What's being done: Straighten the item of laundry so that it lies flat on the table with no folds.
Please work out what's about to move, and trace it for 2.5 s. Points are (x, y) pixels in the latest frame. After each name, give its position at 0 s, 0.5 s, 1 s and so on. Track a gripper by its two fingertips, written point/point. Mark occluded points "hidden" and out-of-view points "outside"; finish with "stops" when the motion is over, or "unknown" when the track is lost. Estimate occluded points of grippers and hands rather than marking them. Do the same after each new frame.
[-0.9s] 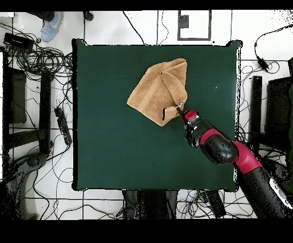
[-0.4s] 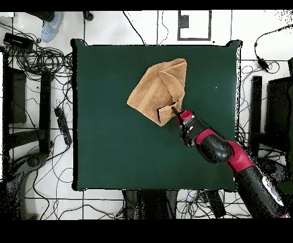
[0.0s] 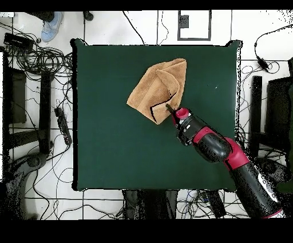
gripper: (167, 106)/(167, 106) (162, 102)/(163, 107) (162, 103)/(163, 109) (151, 98)/(155, 103) (120, 92)/(130, 95) (103, 76)/(114, 79)

